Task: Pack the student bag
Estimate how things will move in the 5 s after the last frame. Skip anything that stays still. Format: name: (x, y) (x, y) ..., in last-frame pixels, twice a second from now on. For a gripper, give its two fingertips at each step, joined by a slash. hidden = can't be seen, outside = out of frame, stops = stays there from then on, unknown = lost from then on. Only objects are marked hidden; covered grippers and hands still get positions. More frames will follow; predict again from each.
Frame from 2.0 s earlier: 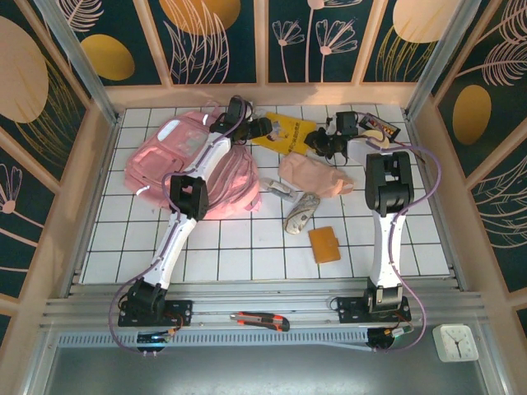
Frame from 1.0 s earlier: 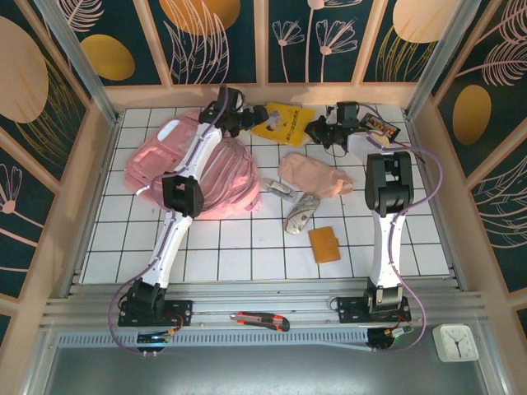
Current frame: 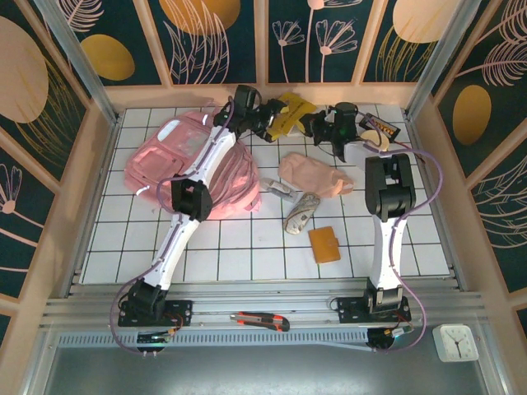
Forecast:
yellow book: (288, 115) (287, 118) (281, 121) (271, 119) (267, 95) (266, 93) (266, 94) (267, 95) (268, 95) (268, 98) (276, 109)
robot's left gripper: (279, 132)/(286, 111) (278, 135)/(284, 116) (277, 126)/(278, 123) (261, 120)/(263, 117) (257, 96)/(260, 94) (254, 102)/(256, 100) (253, 104)/(255, 102) (254, 103)/(257, 101) (255, 103)/(257, 101) (251, 107)/(254, 104) (203, 111)/(232, 104)
robot's right gripper: (296, 121)/(296, 121) (289, 121)/(289, 122) (292, 136)/(296, 150) (310, 129)/(317, 145) (290, 106)/(292, 120) (287, 91)/(286, 104) (288, 98)/(294, 115) (284, 98)/(289, 114) (276, 95)/(276, 106) (281, 100)/(281, 101) (295, 106)/(295, 107)

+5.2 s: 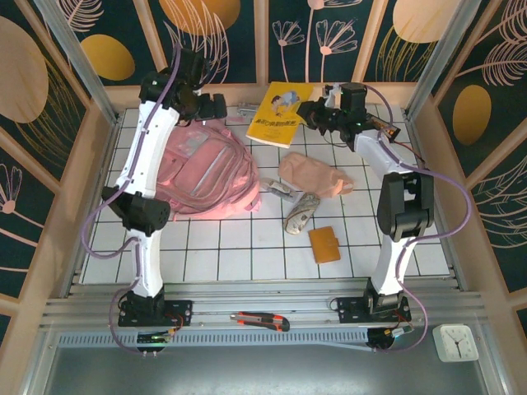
yellow book: (279, 114) (275, 134) (280, 137) (286, 140) (287, 141) (289, 147) (262, 162) (243, 163) hidden hidden hidden
pink backpack: (194, 166) (194, 166) (194, 166) (194, 166) (195, 166) (202, 166) (210, 166) (213, 167) (214, 167) (216, 168) (219, 169)
grey and white stapler: (278, 189) (278, 189) (278, 189) (278, 189) (279, 189) (282, 190) (292, 193) stops
robot's left gripper: (185, 117)/(217, 112) (173, 190)/(204, 184) (204, 177)/(229, 178) (214, 174)/(233, 178) (225, 174)/(225, 174) (220, 149)/(221, 149) (223, 144)/(223, 144) (227, 145)/(227, 146) (228, 146)/(228, 146) (225, 147)/(232, 148) (185, 176)/(213, 169)
robot's right gripper: (294, 112)/(295, 113) (288, 130)/(289, 131) (298, 137)/(299, 138) (300, 137)/(301, 138) (300, 137)/(301, 138) (306, 141)/(307, 143) (274, 159)/(275, 160) (250, 159)/(251, 160) (227, 154)/(235, 164) (272, 148)/(284, 161) (267, 181)/(284, 192)

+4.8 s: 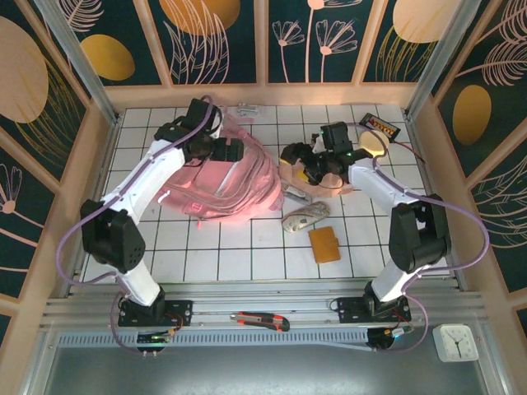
pink backpack: (218, 169) (219, 170) (216, 168) (219, 156) (221, 150) (221, 148) (221, 148) (222, 147) (235, 140) (237, 139) (238, 137)
robot's left gripper: (208, 150)/(237, 152) (172, 193)/(197, 179) (175, 214)/(191, 193) (171, 205)/(188, 185) (178, 207)/(192, 186) (187, 215)/(195, 194) (191, 205)/(196, 188) (197, 188)/(198, 183) (214, 177)/(214, 176) (215, 169)/(215, 169) (217, 164)/(217, 163)
robot's right gripper: (281, 160)/(296, 174) (261, 192)/(278, 202) (264, 193)/(269, 196) (270, 165)/(272, 166) (275, 135)/(290, 144) (293, 129)/(308, 136) (250, 175)/(263, 176) (249, 179)/(258, 180) (245, 192)/(260, 192) (261, 181)/(273, 186) (248, 171)/(258, 177)

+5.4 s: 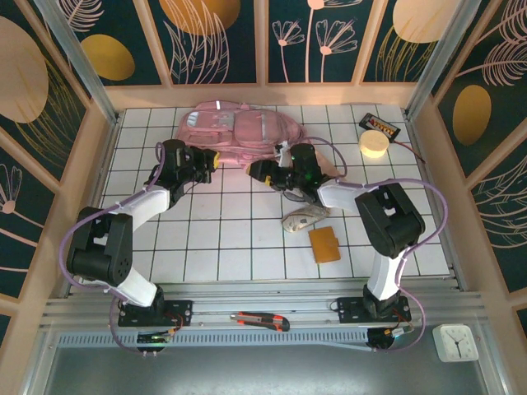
pink backpack: (240, 136) (240, 136) (240, 136) (240, 136) (240, 136) (239, 137) (235, 141) (226, 148) (218, 147) (208, 152) (204, 153)
robot's left gripper: (218, 156)/(218, 155) (219, 156)/(219, 155) (219, 153)/(219, 152) (219, 153)/(219, 152) (219, 153)/(219, 152) (220, 157)/(220, 156) (210, 166)/(210, 166) (193, 176)/(193, 176) (175, 166)/(179, 149) (174, 198)/(180, 172) (208, 212)/(210, 188)
robot's right gripper: (248, 171)/(257, 177) (245, 163)/(253, 168) (250, 165)/(259, 170) (249, 164)/(256, 168) (252, 166)/(254, 167) (260, 173)/(260, 173) (283, 176)/(283, 176) (286, 173)/(286, 173) (256, 183)/(256, 183) (234, 193)/(235, 193) (229, 194)/(229, 194)

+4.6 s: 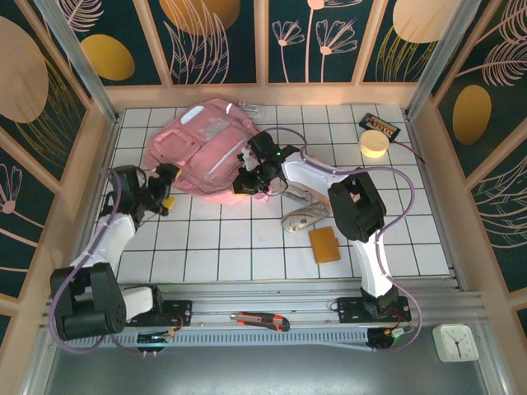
small clear plastic box: (252, 110) (252, 110) (252, 110) (252, 110) (255, 110) (258, 110) (260, 111) stops
robot's left gripper: (173, 197)/(179, 172) (207, 212)/(210, 188) (216, 198)/(217, 192) (207, 200)/(207, 199) (203, 202)/(203, 201) (193, 190)/(194, 189) (156, 189)/(173, 169) (191, 218)/(196, 193) (200, 203)/(201, 192) (200, 201)/(200, 199) (199, 200)/(200, 198)
robot's right gripper: (234, 193)/(235, 193) (229, 194)/(229, 194) (226, 198)/(226, 198) (249, 193)/(249, 193) (262, 175)/(262, 175) (254, 188)/(254, 188) (210, 191)/(211, 191) (212, 200)/(212, 200) (211, 201)/(211, 201) (234, 191)/(235, 191) (258, 164)/(258, 164)

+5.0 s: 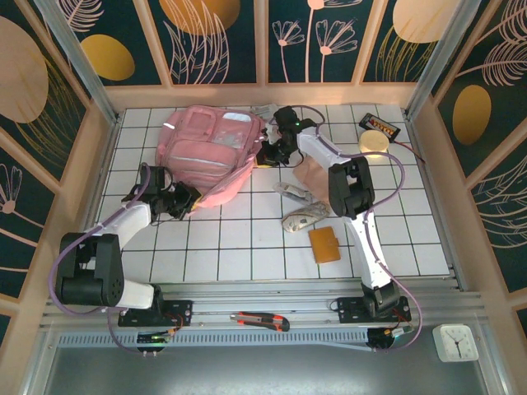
pink backpack: (210, 155) (210, 156) (212, 162) (210, 165) (210, 165) (210, 165) (210, 165) (210, 165) (211, 165) (209, 168) (207, 173)
robot's left gripper: (199, 200)/(200, 198) (197, 201)/(199, 199) (194, 213)/(199, 206) (176, 195)/(196, 178) (178, 175)/(205, 186) (191, 156)/(207, 178) (198, 170)/(210, 191) (205, 176)/(213, 191) (210, 174)/(210, 174) (204, 173)/(204, 173) (203, 171)/(204, 172)
robot's right gripper: (258, 165)/(259, 165) (261, 169)/(261, 169) (279, 149)/(288, 150) (256, 150)/(261, 146) (256, 155)/(261, 150) (252, 158)/(257, 152) (254, 161)/(259, 156) (255, 161)/(259, 156) (263, 163)/(268, 156) (251, 166)/(255, 156) (247, 174)/(250, 165)

